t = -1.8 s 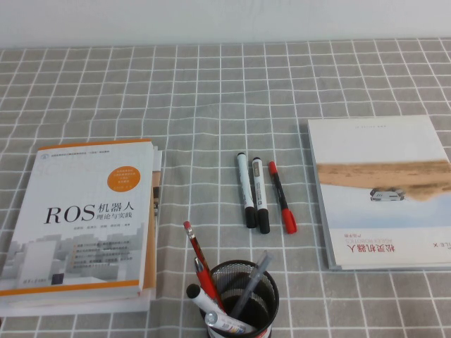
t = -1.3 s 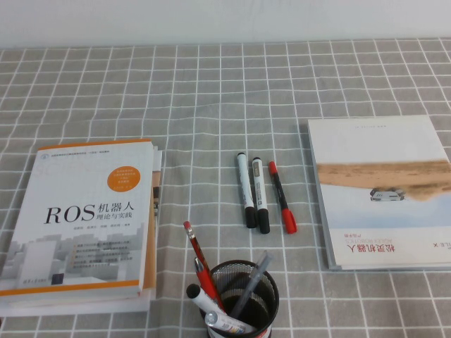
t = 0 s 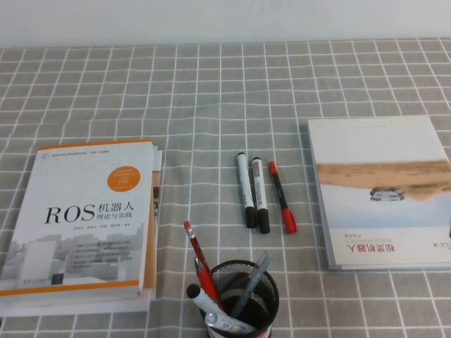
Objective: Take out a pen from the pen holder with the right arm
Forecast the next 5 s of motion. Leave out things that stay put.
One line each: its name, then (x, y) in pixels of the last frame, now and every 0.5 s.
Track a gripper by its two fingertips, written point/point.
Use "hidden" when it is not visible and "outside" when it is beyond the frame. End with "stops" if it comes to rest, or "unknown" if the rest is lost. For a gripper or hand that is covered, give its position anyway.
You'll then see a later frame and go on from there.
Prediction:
gray pen: (249, 289) (249, 289) (249, 289) (249, 289) (249, 289) (249, 289) (249, 289) (249, 289) (249, 289) (250, 284) (252, 280)
black robot gripper: outside (359, 211)/(370, 200) (305, 209)/(333, 193) (291, 237)/(321, 218) (272, 271)/(302, 248) (258, 272)/(288, 252) (251, 255)/(280, 243) (245, 251)/(273, 240) (249, 249)/(268, 242) (251, 241)/(266, 235) (253, 234)/(264, 227)

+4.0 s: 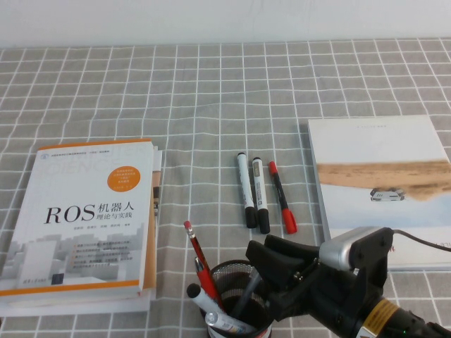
gray pen: (249, 289) (250, 284) (252, 280) (256, 274) (271, 253) (278, 204) (292, 180) (290, 173) (296, 188) (296, 193) (295, 194)
black robot gripper: (249, 249)/(268, 242) (251, 241)/(266, 235) (253, 234)/(264, 227) (259, 224)/(268, 217) (275, 197)/(287, 187) (263, 147)/(274, 135) (263, 129)/(270, 119) (255, 115)/(271, 129) (260, 131)/(278, 148) (274, 136)/(290, 150) (311, 135)/(322, 139)

